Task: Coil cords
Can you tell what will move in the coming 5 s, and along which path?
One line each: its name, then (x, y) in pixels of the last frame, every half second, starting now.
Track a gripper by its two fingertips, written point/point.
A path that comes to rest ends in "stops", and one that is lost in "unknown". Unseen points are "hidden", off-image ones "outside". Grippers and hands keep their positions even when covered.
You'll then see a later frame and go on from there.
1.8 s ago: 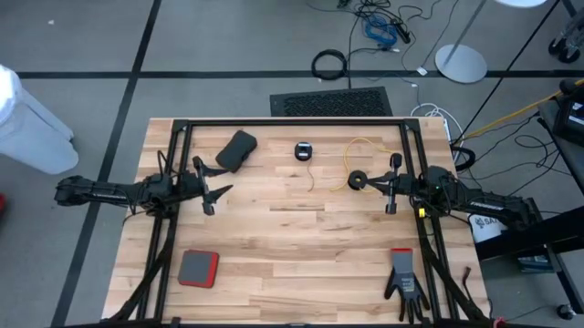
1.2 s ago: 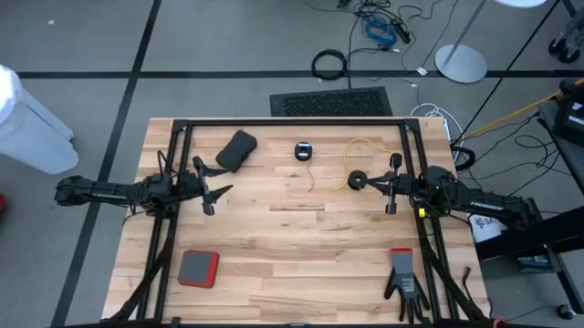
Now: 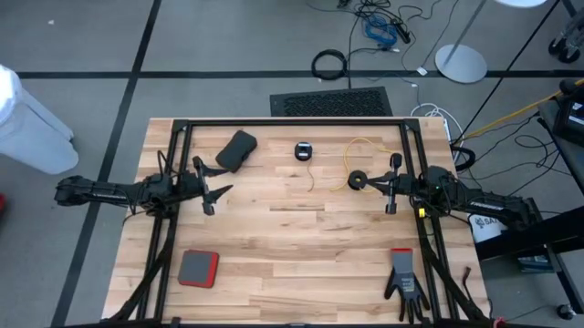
robot's left gripper: (231, 172)/(234, 187) (231, 172)/(234, 187) (230, 172)/(234, 187) (230, 172)/(234, 187) (230, 172)/(234, 187) (229, 170)/(233, 185) (224, 166)/(228, 182) (194, 144)/(196, 164) (237, 152)/(240, 170) (245, 181)/(247, 196) (251, 165)/(254, 182)

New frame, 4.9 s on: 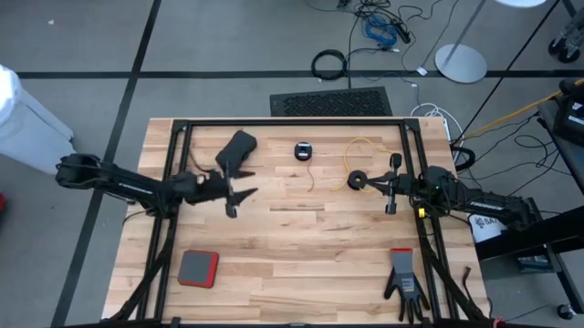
robot's left gripper: (256, 173)/(258, 188) (240, 146)/(243, 166) (248, 132)/(254, 152) (234, 150)/(239, 166) (244, 172)/(249, 185) (249, 168)/(254, 182) (247, 164)/(250, 180) (249, 163)/(251, 180) (254, 167)/(255, 184) stops
robot's right gripper: (365, 181)/(365, 181) (365, 181)/(365, 181) (365, 181)/(365, 181) (365, 181)/(365, 181) (365, 181)/(365, 181) (365, 181)/(365, 181) (371, 174)/(371, 174) (399, 166)/(399, 166) (402, 162)/(402, 162) (357, 165)/(357, 165) (337, 181)/(338, 172)

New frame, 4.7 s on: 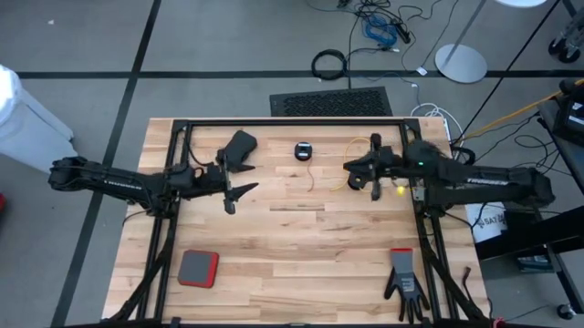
black zip case: (236, 151) (236, 151) (236, 151) (236, 151) (236, 151) (253, 158) (269, 165) (289, 181) (311, 200) (325, 209) (340, 219)
black round cord reel with white label: (303, 151) (303, 151) (303, 151) (303, 151) (303, 151) (303, 151) (303, 151) (307, 155) (311, 159) stops
robot's left gripper: (256, 169)/(259, 185) (256, 170)/(260, 185) (264, 178)/(267, 193) (240, 151)/(250, 161) (227, 142)/(238, 148) (228, 148)/(238, 153) (259, 161)/(266, 167) (293, 183)/(297, 192) (315, 192)/(318, 202) (295, 186)/(297, 198) (253, 206)/(253, 220)
robot's right gripper: (343, 167)/(343, 165) (345, 180)/(346, 171) (352, 183)/(353, 175) (340, 186)/(342, 177) (334, 190)/(336, 182) (333, 197)/(334, 188) (328, 200)/(329, 191) (316, 202)/(317, 193) (319, 210)/(319, 201) (331, 220)/(331, 212) (343, 230)/(342, 221)

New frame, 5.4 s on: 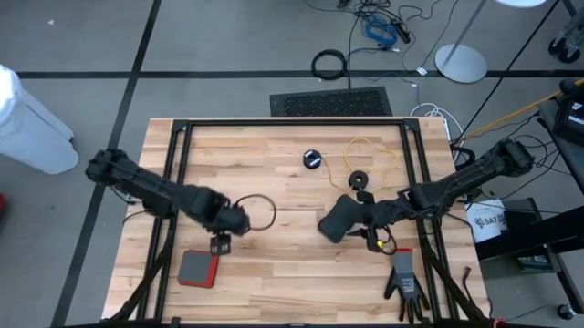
red and grey case: (198, 269) (198, 269) (201, 266) (214, 253) (228, 240) (228, 240) (228, 240) (237, 210) (246, 179) (254, 158) (254, 158)
robot's left gripper: (222, 226)/(223, 241) (198, 251)/(200, 266) (203, 255)/(204, 270) (226, 223)/(226, 237) (234, 179)/(237, 192) (232, 229)/(231, 245) (225, 245)/(223, 261) (237, 219)/(234, 232) (246, 174)/(245, 185) (255, 154)/(257, 166) (271, 161)/(275, 174)
robot's right gripper: (348, 235)/(347, 226) (348, 235)/(347, 226) (348, 235)/(346, 226) (347, 235)/(346, 226) (347, 235)/(346, 226) (347, 235)/(346, 226) (347, 235)/(345, 226) (347, 235)/(345, 226) (349, 235)/(348, 226) (368, 237)/(368, 229) (393, 250)/(394, 242)

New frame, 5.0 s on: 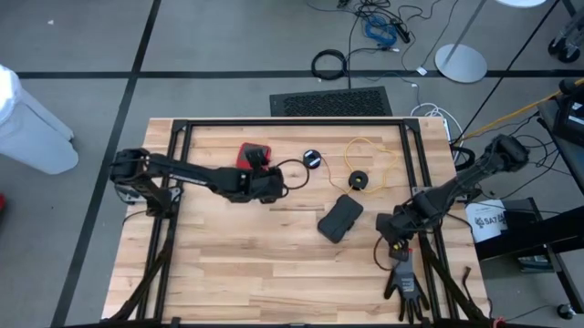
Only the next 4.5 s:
grey and black work glove: (405, 284) (403, 281) (401, 279) (379, 241) (360, 171) (344, 140) (338, 136) (342, 140) (347, 145) (347, 145)
robot's left gripper: (271, 161)/(275, 174) (278, 168)/(282, 182) (279, 170)/(282, 184) (280, 169)/(283, 183) (280, 169)/(284, 183) (280, 169)/(284, 183) (279, 172)/(282, 186) stops
robot's right gripper: (393, 250)/(394, 242) (398, 252)/(399, 243) (399, 258)/(398, 254) (374, 223)/(374, 223) (372, 146)/(372, 146) (347, 133)/(347, 133) (335, 142)/(335, 142) (332, 156)/(333, 156) (344, 176)/(344, 176) (332, 171)/(332, 171)

